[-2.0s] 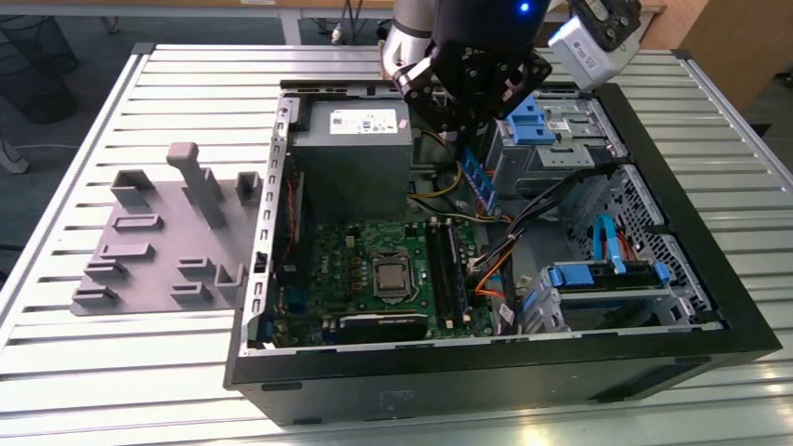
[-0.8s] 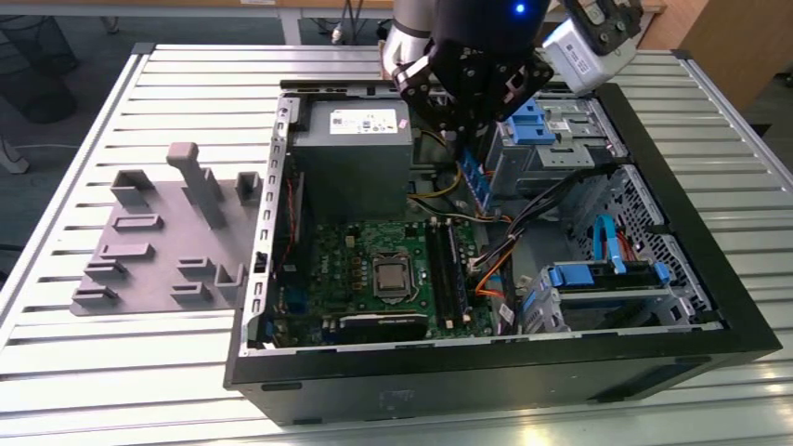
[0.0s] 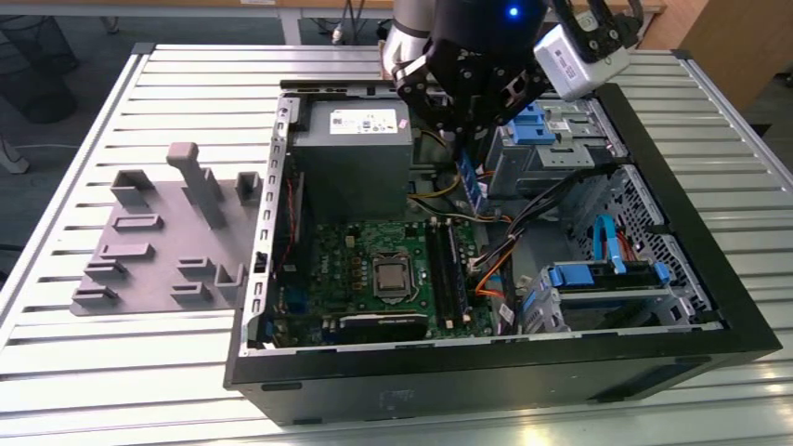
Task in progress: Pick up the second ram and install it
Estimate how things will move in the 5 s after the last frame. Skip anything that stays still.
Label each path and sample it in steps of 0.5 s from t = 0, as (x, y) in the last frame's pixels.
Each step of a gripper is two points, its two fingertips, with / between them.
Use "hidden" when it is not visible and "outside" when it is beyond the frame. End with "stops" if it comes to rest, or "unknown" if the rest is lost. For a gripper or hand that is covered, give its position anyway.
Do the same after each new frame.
blue RAM stick: (460, 152) (459, 154) (459, 155) (459, 156) (458, 157) (458, 158) (458, 160) (458, 164) (457, 170) (455, 176) (453, 182)
gripper: (457, 157)/(452, 157) (456, 159)/(452, 159) (456, 160)/(452, 160) (456, 161)/(451, 161) (455, 162)/(451, 163) (455, 163)/(451, 163) (455, 164)/(451, 164) (454, 167)/(450, 168) (454, 172)/(450, 172) (453, 177)/(449, 177) (451, 183)/(447, 183)

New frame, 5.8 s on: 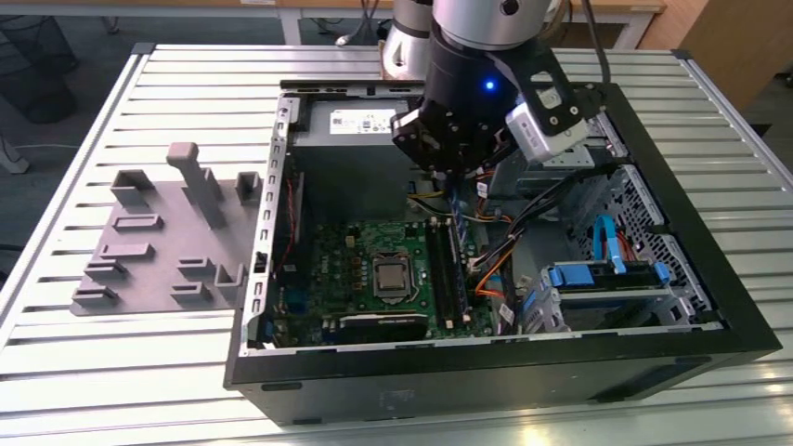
blue RAM stick: (450, 192) (447, 198) (447, 205) (450, 212) (451, 220) (452, 226) (451, 229) (450, 233) (449, 236) (448, 241) (448, 246)
gripper: (449, 192)/(445, 192) (448, 196)/(444, 196) (445, 201)/(442, 201) (447, 206)/(443, 206) (448, 211)/(445, 211) (448, 215)/(444, 215) (447, 217)/(443, 217) (446, 218)/(443, 218) (445, 223)/(441, 223) (444, 228)/(440, 228) (443, 232)/(439, 232)

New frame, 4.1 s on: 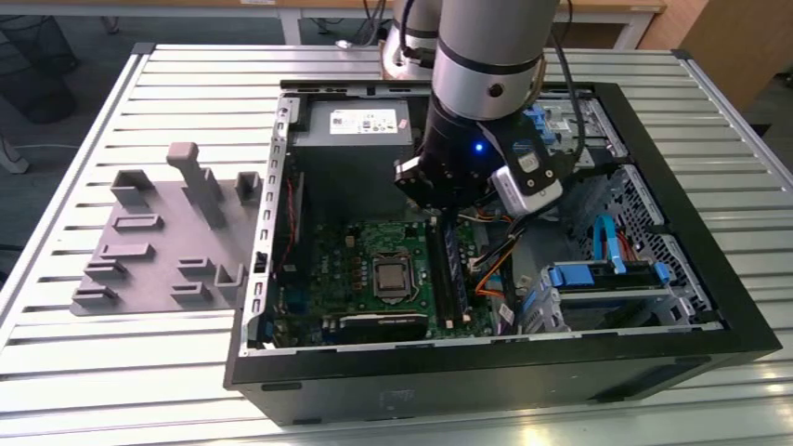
blue RAM stick: (449, 237) (448, 242) (448, 247) (447, 251) (448, 253) (449, 257) (449, 261) (449, 266) stops
gripper: (444, 224)/(441, 224) (443, 229)/(440, 229) (443, 233)/(439, 233) (442, 236)/(438, 236) (442, 237)/(438, 237) (442, 241)/(439, 241) (442, 246)/(438, 246) (442, 251)/(438, 251) stops

